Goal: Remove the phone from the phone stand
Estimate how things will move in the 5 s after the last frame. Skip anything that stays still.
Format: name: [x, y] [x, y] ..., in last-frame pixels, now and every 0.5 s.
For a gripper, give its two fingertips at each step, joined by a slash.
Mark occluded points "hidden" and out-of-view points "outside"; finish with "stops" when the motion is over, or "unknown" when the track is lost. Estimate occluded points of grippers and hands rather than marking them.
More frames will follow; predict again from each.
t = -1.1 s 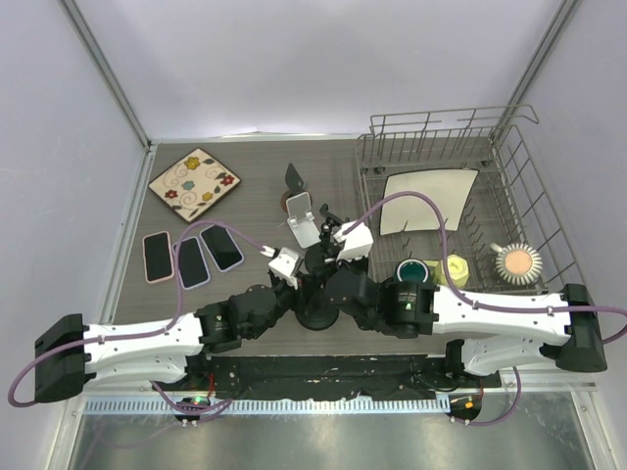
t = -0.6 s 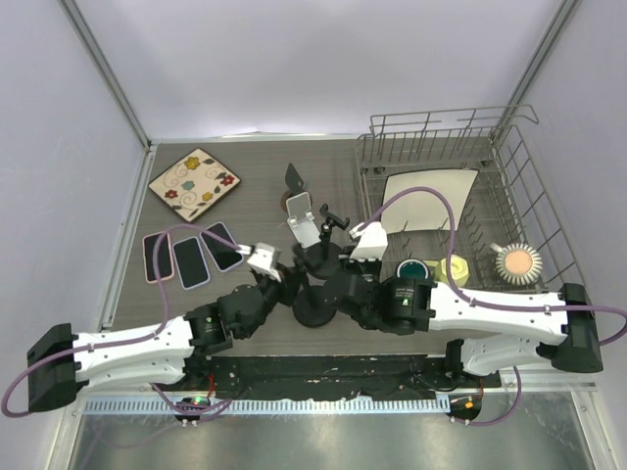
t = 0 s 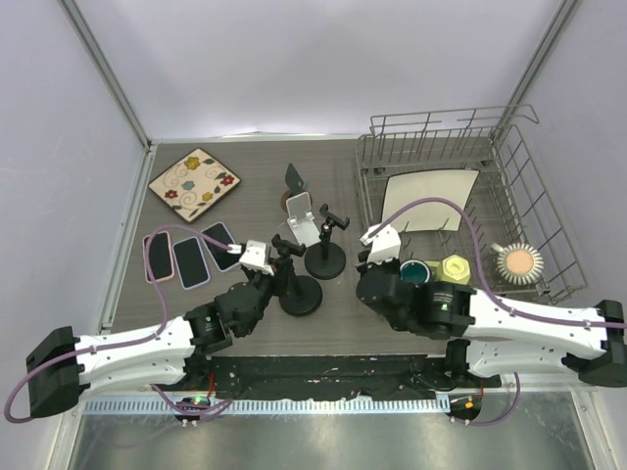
black phone: hidden hidden hidden [349, 221] [341, 215] [341, 212] [344, 211] [302, 202] [235, 189] [232, 207] [246, 223]
robot's left gripper: [287, 257]/[290, 257] [289, 256]/[309, 266] [270, 238]/[302, 254] [297, 226]/[328, 256] [326, 219]/[354, 254] [330, 209]/[355, 230] [337, 220]/[340, 222] [306, 207]/[310, 209] [227, 195]/[231, 195] [243, 229]/[246, 228] [251, 230]/[253, 229]
robot's right gripper: [364, 262]/[369, 260] [359, 259]/[364, 257] [351, 244]/[356, 241] [352, 204]/[358, 202] [342, 199]/[348, 198] [349, 196]/[355, 196] [348, 195]/[364, 199] [344, 191]/[368, 193] [389, 197]/[415, 196] [397, 225]/[431, 224] [415, 232]/[450, 233]

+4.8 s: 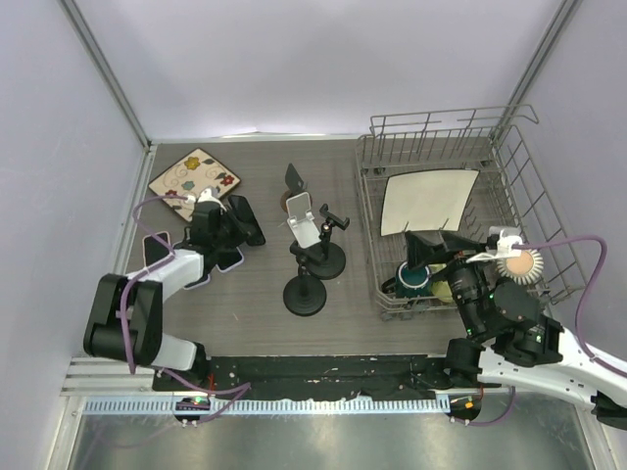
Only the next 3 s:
robot's left gripper: [250, 229]/[252, 227] [245, 232]/[254, 224] [231, 234]/[254, 218] [191, 214]/[222, 201] [121, 249]/[157, 237] [127, 255]/[163, 240] [122, 256]/[158, 239]
robot's right gripper: [406, 232]/[442, 231] [416, 232]/[450, 233] [416, 233]/[451, 234] [447, 227]/[483, 233] [483, 231]/[515, 241] stops

